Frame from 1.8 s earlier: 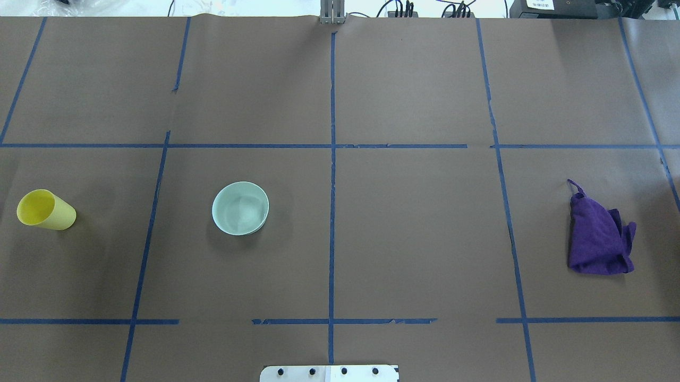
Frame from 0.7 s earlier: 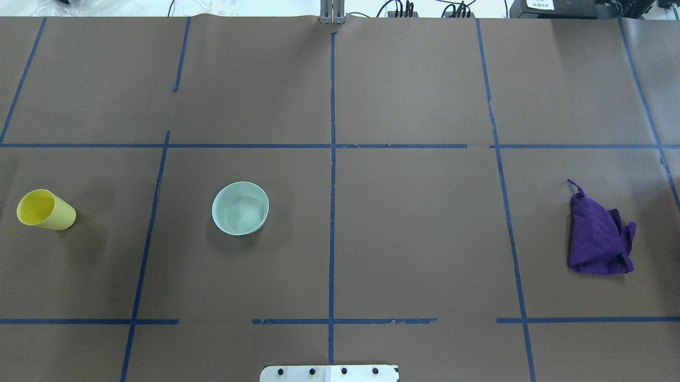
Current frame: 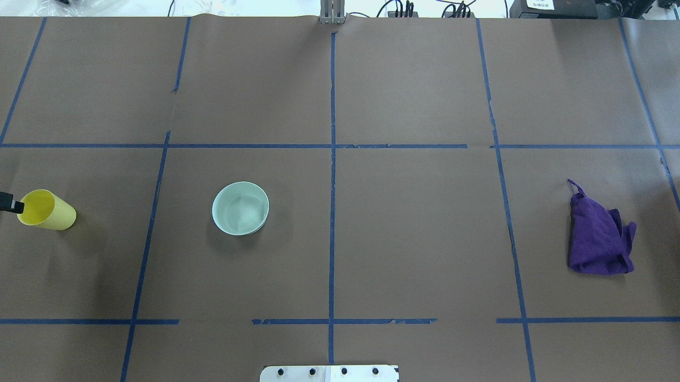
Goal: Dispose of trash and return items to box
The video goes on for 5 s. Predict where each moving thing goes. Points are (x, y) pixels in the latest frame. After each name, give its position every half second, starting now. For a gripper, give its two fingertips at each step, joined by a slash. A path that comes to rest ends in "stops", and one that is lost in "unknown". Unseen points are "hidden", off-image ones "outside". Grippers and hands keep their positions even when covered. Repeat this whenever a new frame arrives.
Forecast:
yellow cup: (46, 210) (46, 210) (46, 210) (46, 210) (47, 209) (49, 200) (48, 190) (39, 184) (9, 141) hidden hidden
left gripper: (22, 208)/(0, 216) (32, 204)/(0, 214) (39, 209)/(3, 214) (36, 210)/(12, 213) (35, 208)/(21, 210) (34, 199)/(22, 201) (32, 190)/(20, 193) (25, 188)/(13, 190) outside outside outside
right gripper: outside outside outside outside outside outside outside outside (630, 185)/(670, 188) (599, 207)/(633, 211) (570, 230)/(596, 234)

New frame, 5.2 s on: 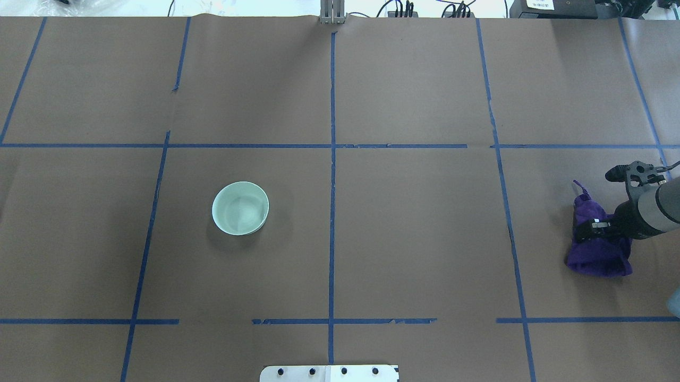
purple cloth: (598, 238) (603, 241) (617, 222) (640, 200) (665, 186) hidden hidden hidden hidden hidden hidden
right gripper: (577, 233)/(590, 237) (595, 236)/(603, 240) (614, 219)/(622, 221) (637, 195)/(644, 198) (662, 180)/(669, 184) outside outside outside outside outside outside

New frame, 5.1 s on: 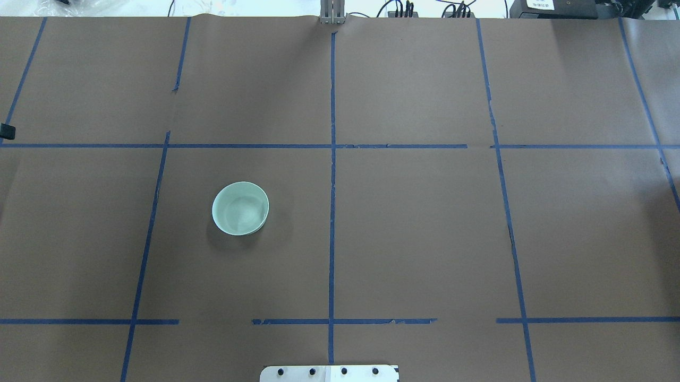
pale green bowl: (240, 208) (240, 208) (240, 208) (240, 208) (240, 208) (240, 208) (240, 208) (236, 199) (223, 174) (177, 138) (99, 116)
left gripper: (14, 134)/(0, 142) (64, 149)/(27, 159) (130, 166)/(96, 174) (197, 182)/(170, 190) (241, 195)/(218, 202) (238, 200)/(220, 207) (235, 206)/(222, 212) (227, 201)/(217, 208) (209, 179)/(200, 186) (159, 143)/(153, 151) (79, 118)/(73, 125)

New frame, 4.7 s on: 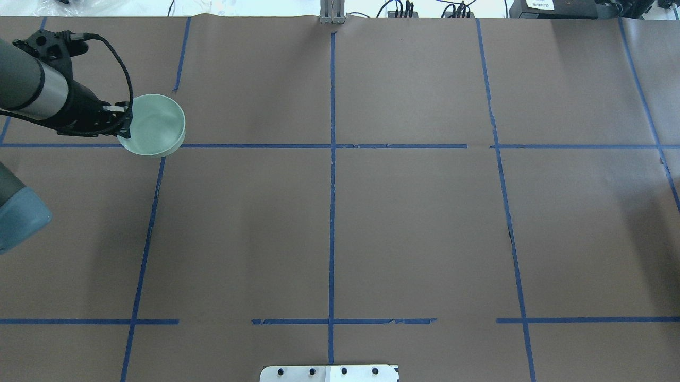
pale green bowl: (151, 125) (66, 110) hidden hidden hidden hidden hidden hidden hidden hidden hidden
left gripper: (132, 128)/(126, 137) (45, 111)/(38, 118) outside outside outside outside outside outside outside outside outside

